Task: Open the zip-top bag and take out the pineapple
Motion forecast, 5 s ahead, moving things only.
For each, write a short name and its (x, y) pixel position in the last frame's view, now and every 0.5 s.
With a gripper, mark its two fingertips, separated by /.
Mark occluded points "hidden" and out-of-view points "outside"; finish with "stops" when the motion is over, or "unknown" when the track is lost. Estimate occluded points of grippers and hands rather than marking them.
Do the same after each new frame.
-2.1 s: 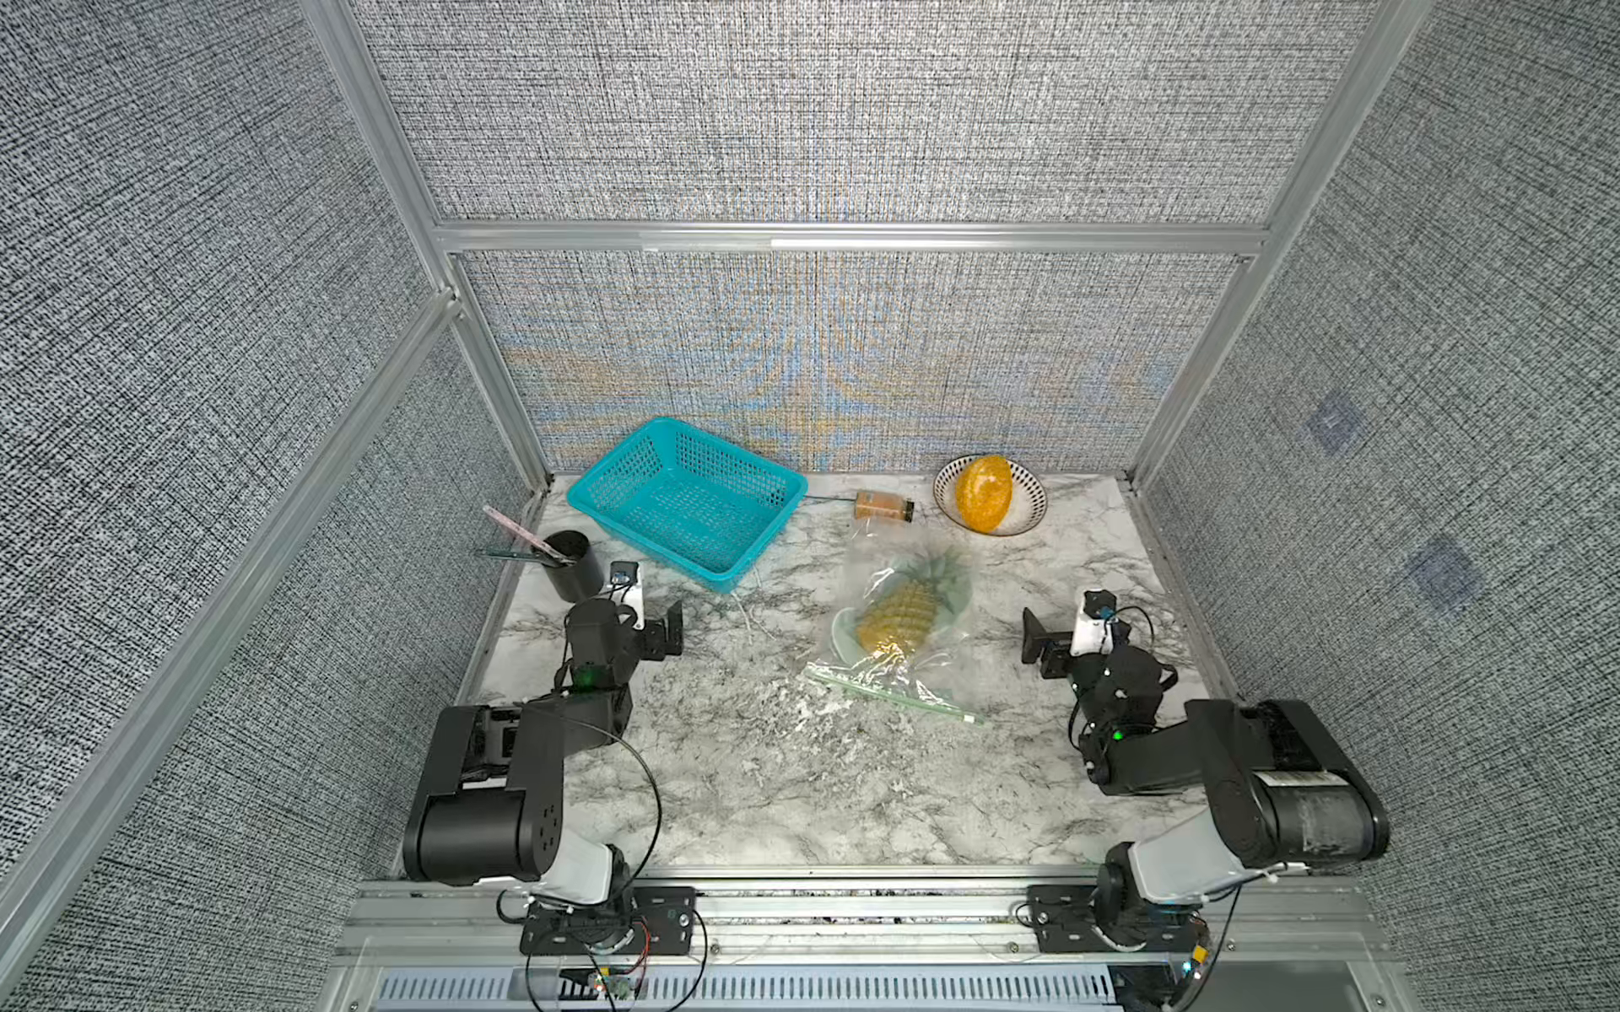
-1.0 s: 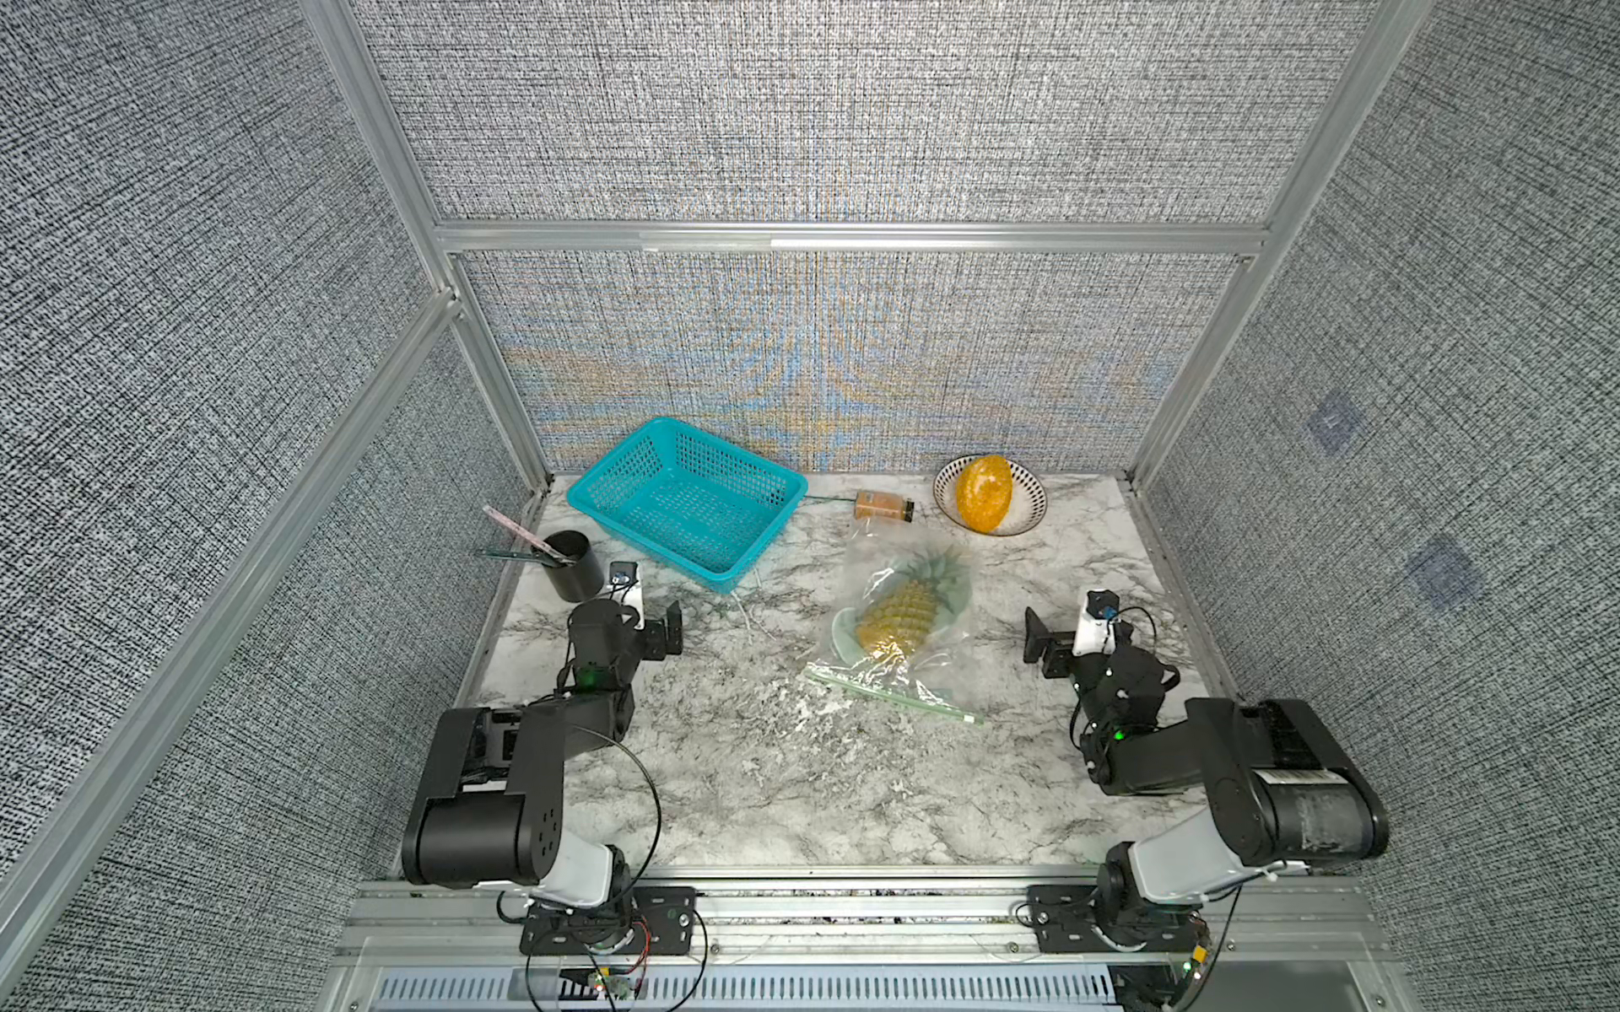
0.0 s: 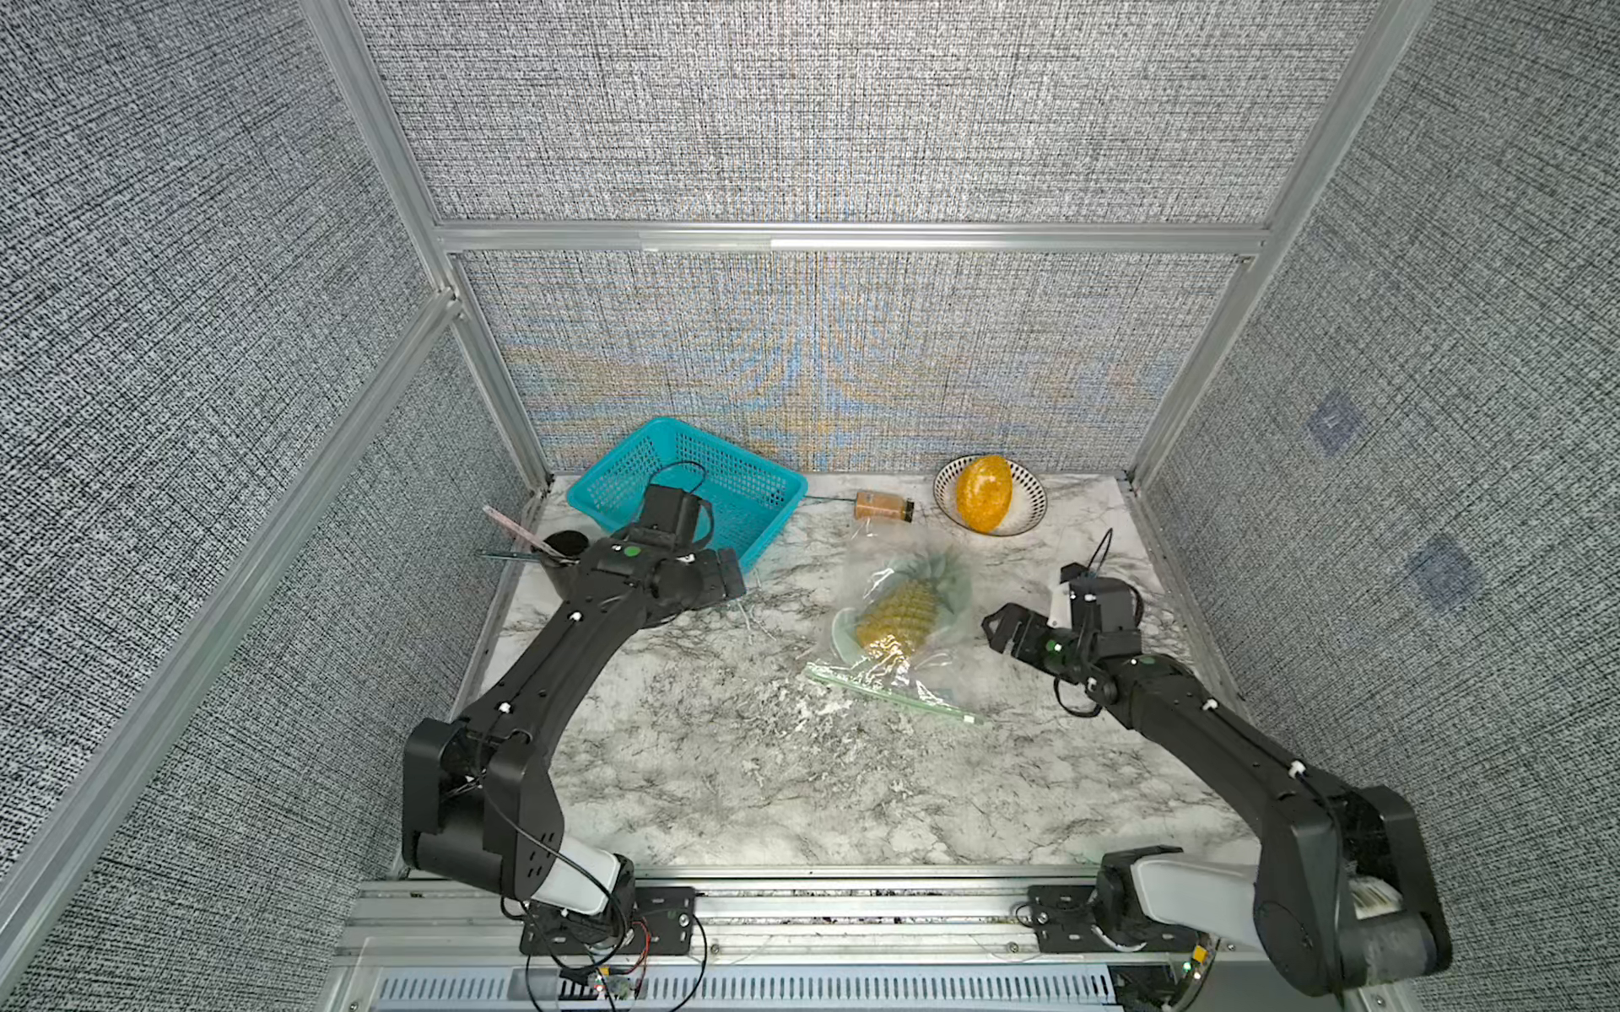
robot's left gripper: (674, 602)/(735, 580) (775, 649)/(830, 623) (823, 643)/(850, 625) (847, 620)/(848, 619) (848, 619)/(849, 618) (831, 634)/(851, 617) (830, 622)/(852, 607) (829, 614)/(875, 612) (838, 627)/(883, 629) stops
robot's right gripper: (986, 621)/(1035, 644) (948, 673)/(989, 690) (944, 681)/(978, 691) (945, 689)/(977, 700) (949, 706)/(977, 719) (949, 704)/(970, 715) (953, 677)/(954, 677) (949, 681)/(950, 681) (947, 685)/(972, 697) (949, 691)/(977, 704) (938, 684)/(953, 693)

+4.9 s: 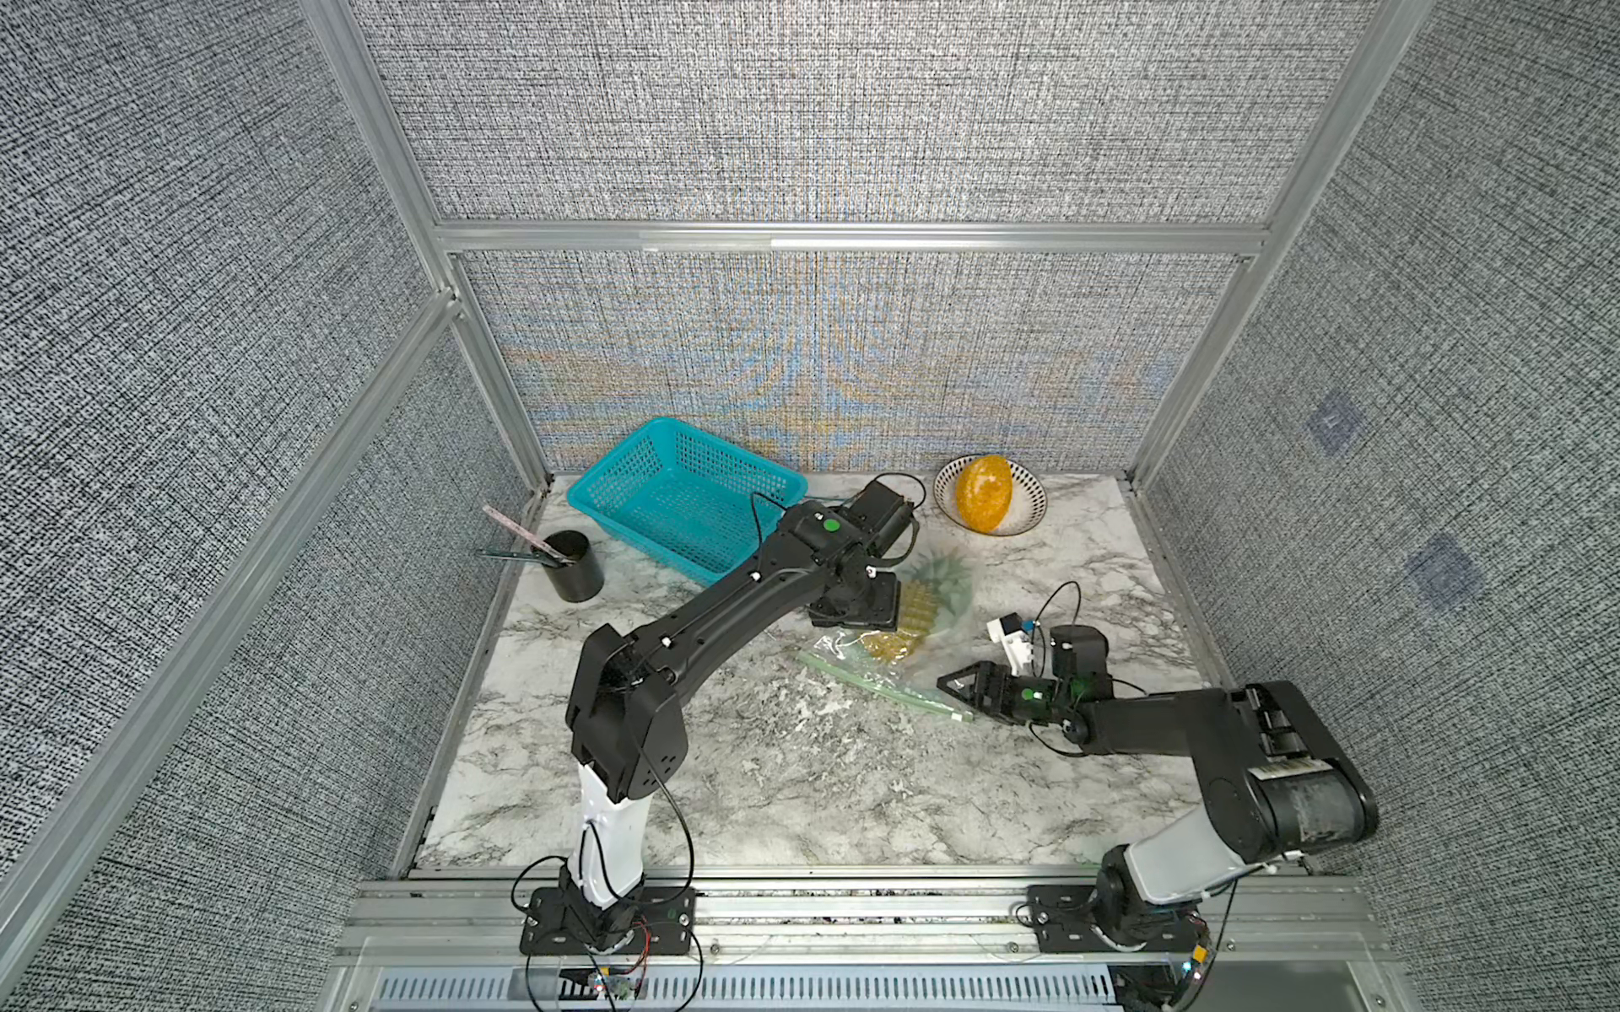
robot's left gripper: (845, 620)/(889, 622) (856, 615)/(899, 616) (894, 636)/(935, 619) (898, 676)/(923, 647) (934, 659)/(946, 637) (939, 647)/(945, 635) (939, 648)/(942, 642) (939, 651)/(942, 646) (934, 661)/(937, 656) stops
robot's right gripper: (938, 683)/(956, 693) (947, 670)/(948, 670) (940, 643)/(940, 644) (933, 628)/(933, 628) (937, 632)/(937, 633) (945, 629)/(945, 630) (946, 607)/(941, 632) (949, 641)/(950, 664) (954, 659)/(953, 672) (952, 662)/(951, 675) (945, 653)/(944, 661)

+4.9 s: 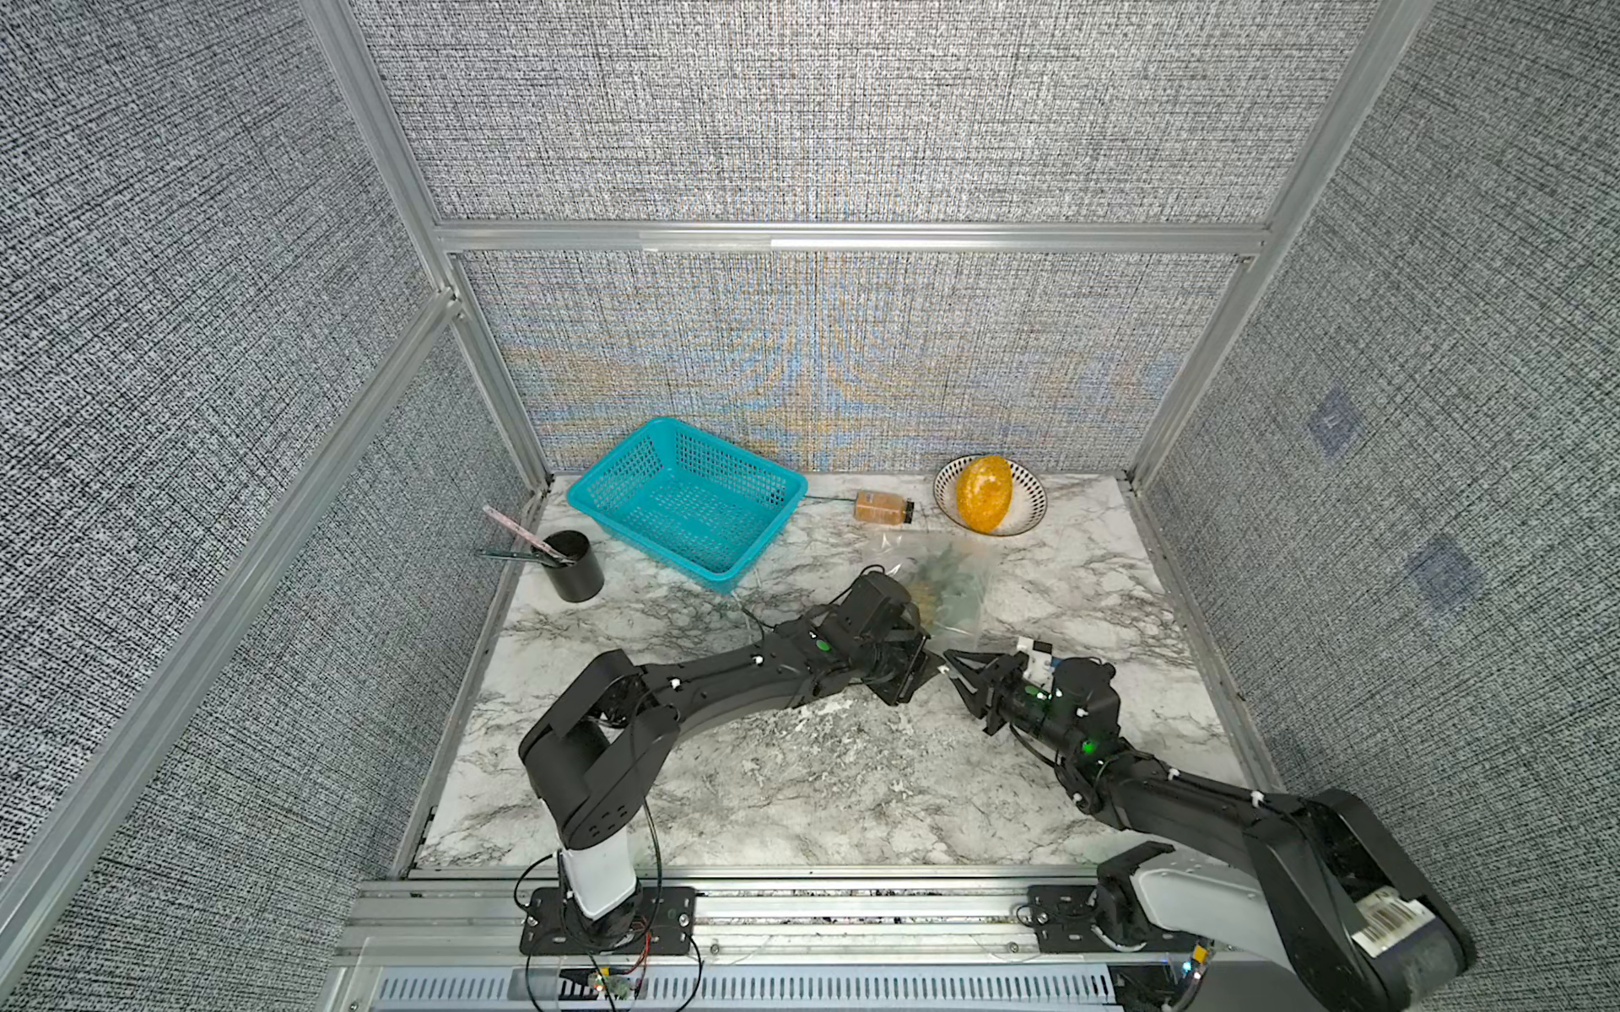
clear zip-top bag: (916, 607) (923, 609) (934, 612) (945, 614) (948, 617) (949, 622) (942, 627) (937, 635) stops
pineapple: (924, 602) (926, 604) (935, 609) (943, 614) (946, 617) (944, 620) (937, 630) (931, 638) stops
robot's left gripper: (940, 666)/(943, 661) (939, 669)/(941, 664) (942, 670)/(944, 665) (946, 674)/(948, 669) (946, 679)/(949, 674) (915, 679)/(918, 674) (865, 678)/(868, 674) (831, 687)/(834, 683) (818, 692)/(829, 680) (821, 657)/(847, 633) (824, 615)/(858, 594)
robot's right gripper: (946, 652)/(944, 664) (948, 657)/(947, 657) (959, 666)/(959, 667) (971, 673)/(971, 674) (980, 673)/(980, 674) (992, 671)/(992, 672) (1001, 667)/(1001, 668) (1002, 677)/(1002, 678) (1010, 670)/(1004, 691) (1012, 663)/(1009, 706) (988, 640)/(991, 651)

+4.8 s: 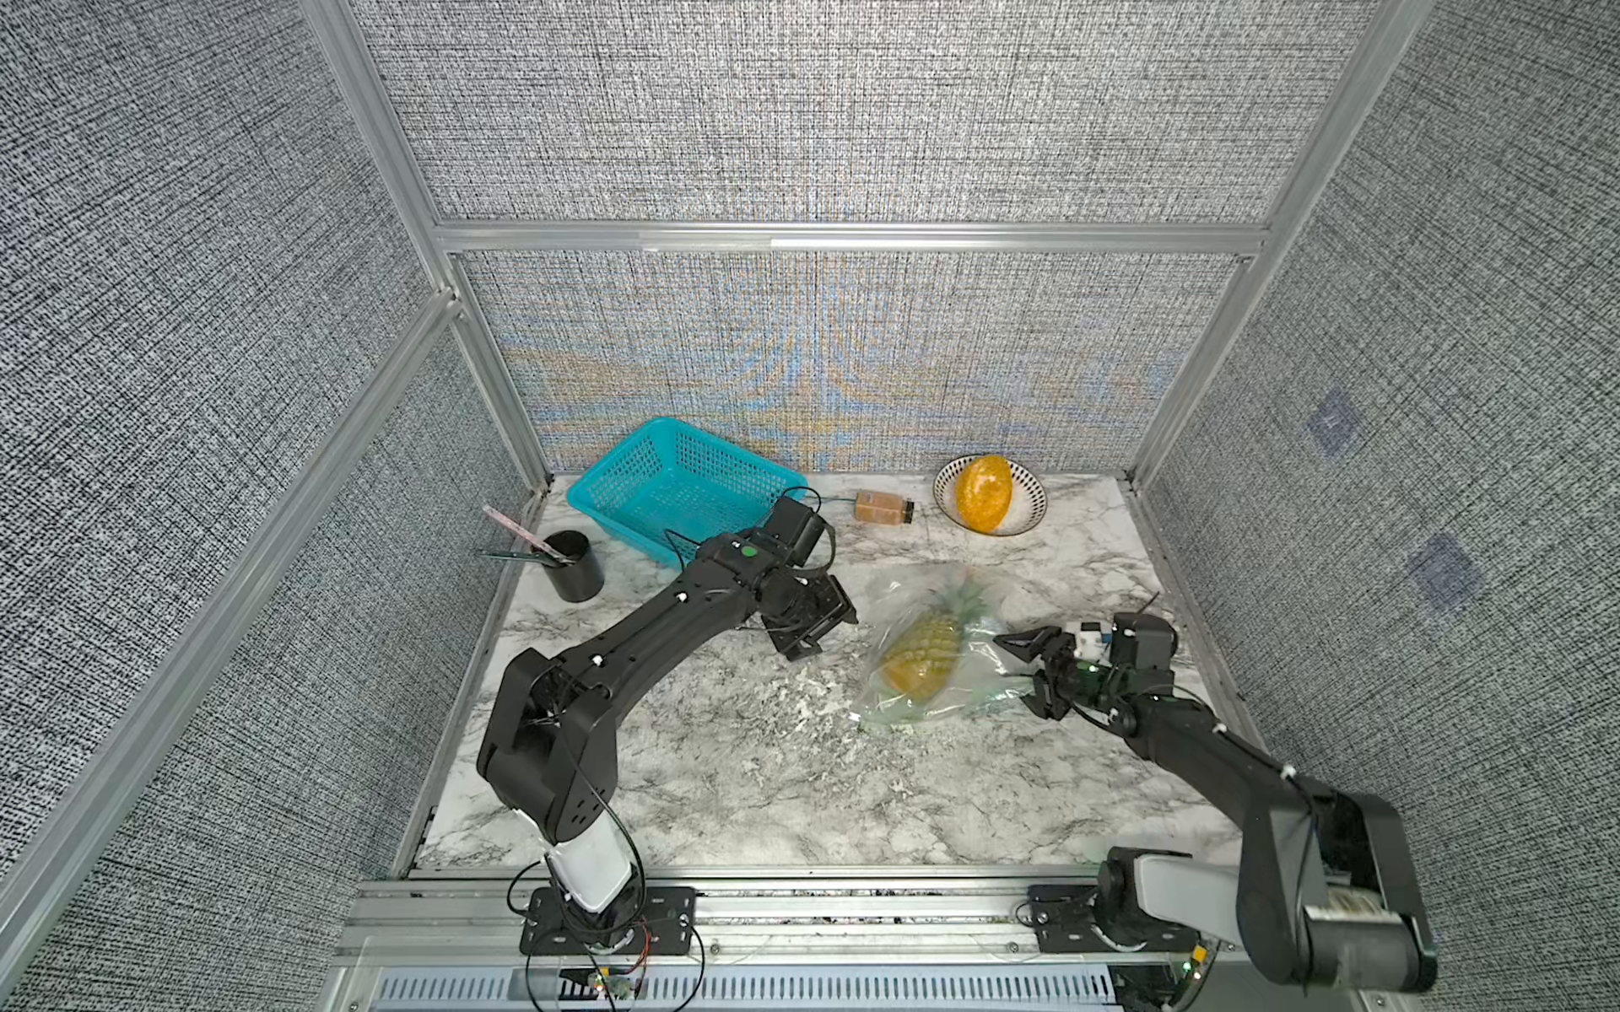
robot's left gripper: (821, 646)/(855, 620) (810, 596)/(849, 584) (824, 590)/(865, 585) (848, 585)/(887, 580) (851, 590)/(891, 584) (850, 598)/(889, 593) (851, 598)/(891, 593) (852, 599)/(891, 593) (851, 600)/(890, 594) (860, 598)/(917, 589) (885, 616)/(917, 610)
robot's right gripper: (996, 639)/(1002, 674) (972, 609)/(974, 615) (1009, 563)/(1026, 591) (1013, 620)/(1033, 652) (990, 635)/(1004, 668) (991, 654)/(1008, 687) (991, 660)/(1008, 693) (984, 643)/(996, 672) (988, 622)/(1000, 649) (1001, 626)/(1019, 656) (1007, 620)/(1026, 650)

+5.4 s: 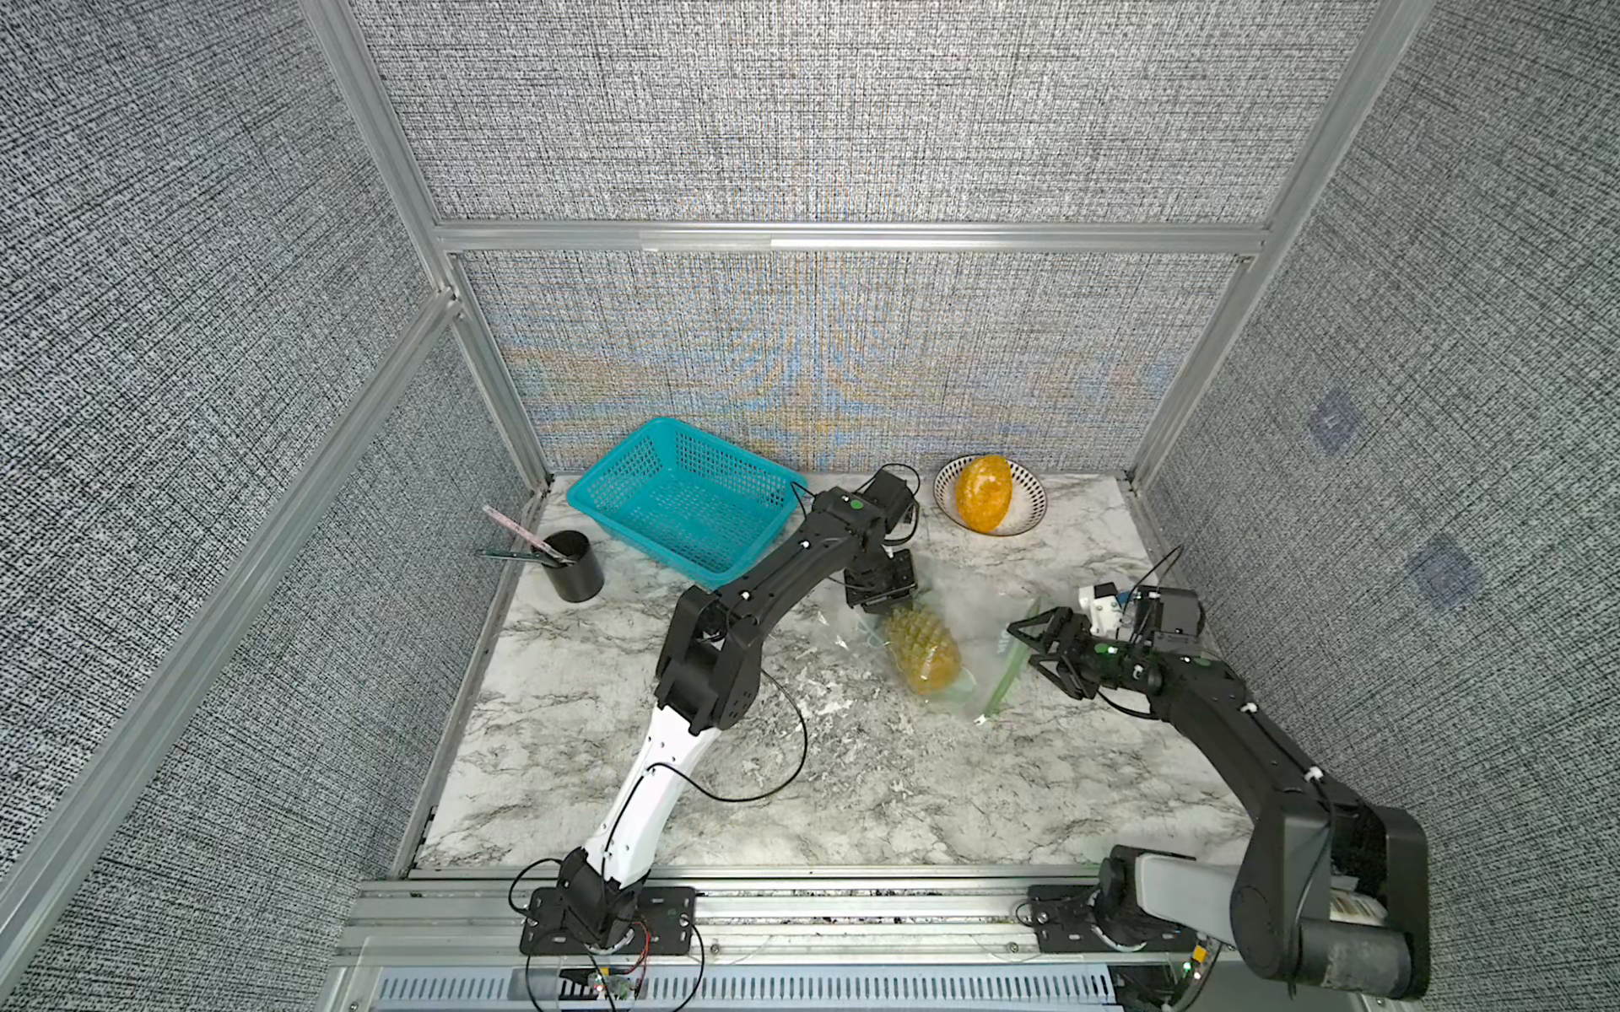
clear zip-top bag: (944, 643) (931, 645) (910, 642) (914, 650) (905, 654) stops
pineapple: (919, 643) (911, 648) (900, 647) (896, 655) stops
robot's left gripper: (894, 617)/(910, 612) (885, 620)/(886, 620) (882, 605)/(883, 604) (863, 638)/(864, 638) (833, 675)/(834, 675) (822, 687)/(823, 686) (821, 670)/(828, 669) (822, 673)/(829, 671) (823, 670)/(832, 669) (818, 668)/(837, 664) (815, 639)/(861, 629)
robot's right gripper: (1010, 628)/(1028, 658) (1006, 621)/(1023, 651) (998, 628)/(1014, 658) (973, 619)/(981, 637) (948, 602)/(949, 605) (954, 620)/(955, 621) (967, 597)/(973, 604) (952, 591)/(971, 605) (924, 619)/(948, 633) (914, 636)/(919, 638) (909, 630)/(912, 632)

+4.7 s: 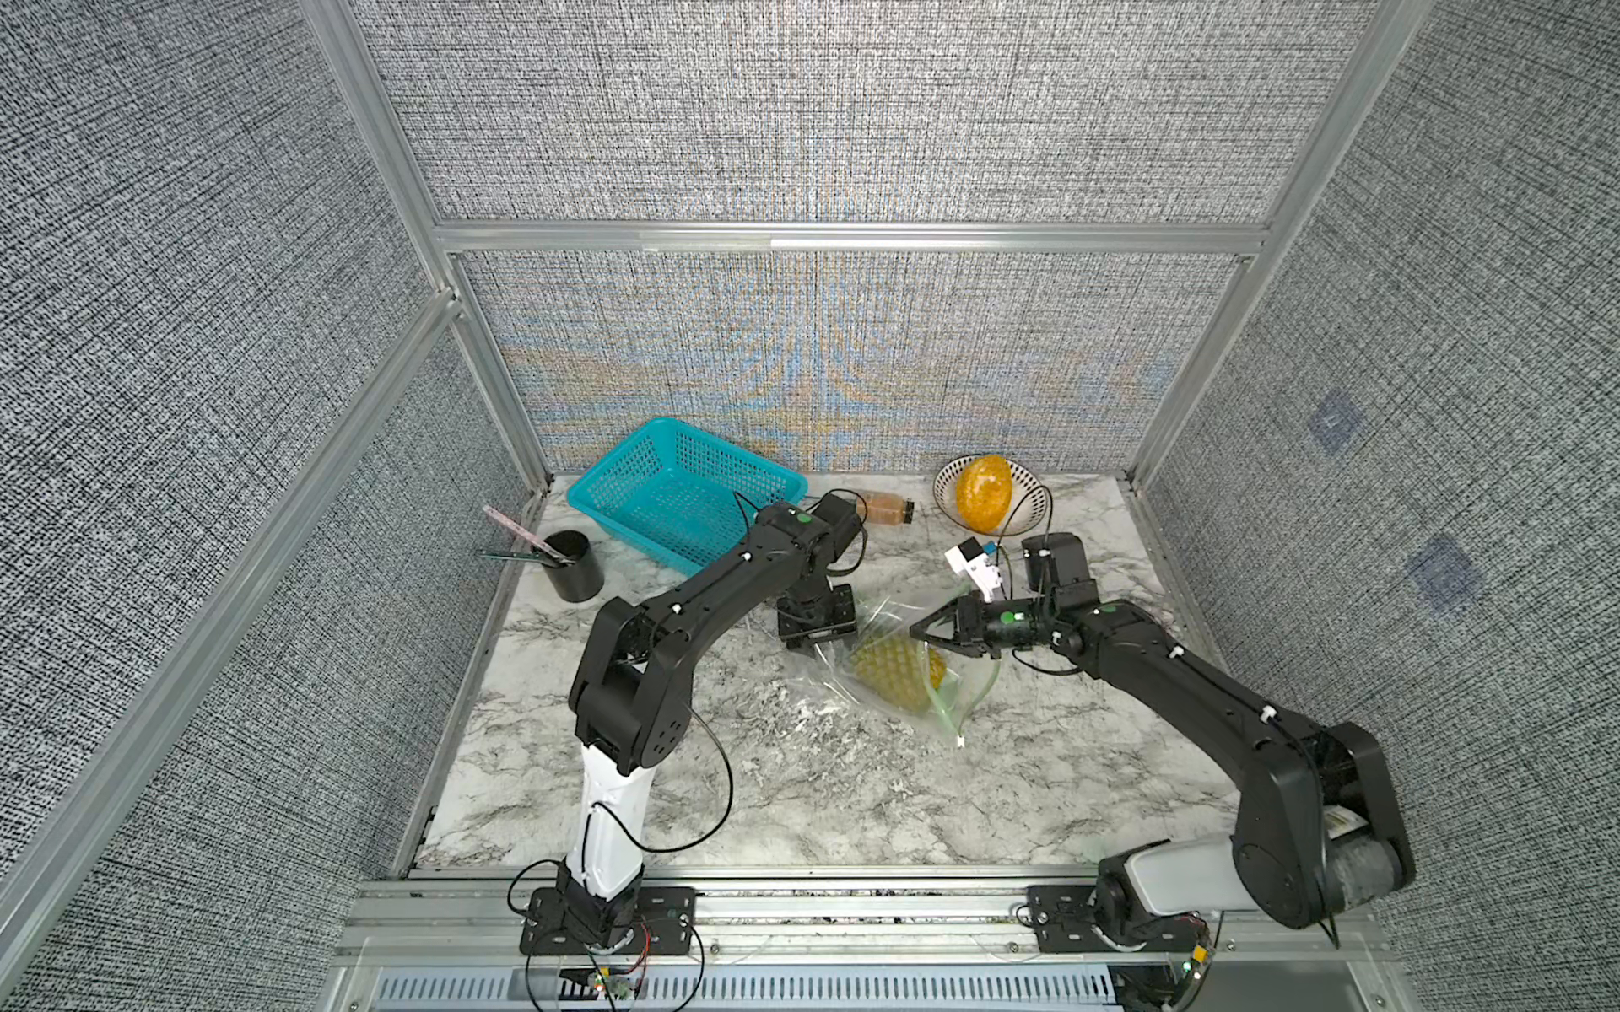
robot's left gripper: (815, 654)/(850, 647) (822, 634)/(869, 621) (828, 633)/(879, 614) (828, 634)/(879, 615) (833, 631)/(884, 613) (829, 633)/(879, 615) (823, 635)/(874, 616) (823, 635)/(872, 616) (816, 631)/(861, 614) (832, 644)/(858, 634) (836, 649)/(853, 641)
robot's right gripper: (911, 631)/(913, 633) (910, 635)/(913, 638) (921, 657)/(938, 662) (950, 682)/(971, 686) (983, 685)/(993, 689) (974, 666)/(983, 670) (949, 647)/(960, 652) (927, 630)/(949, 635) (925, 664)/(951, 665) (890, 664)/(926, 657) (876, 666)/(906, 659)

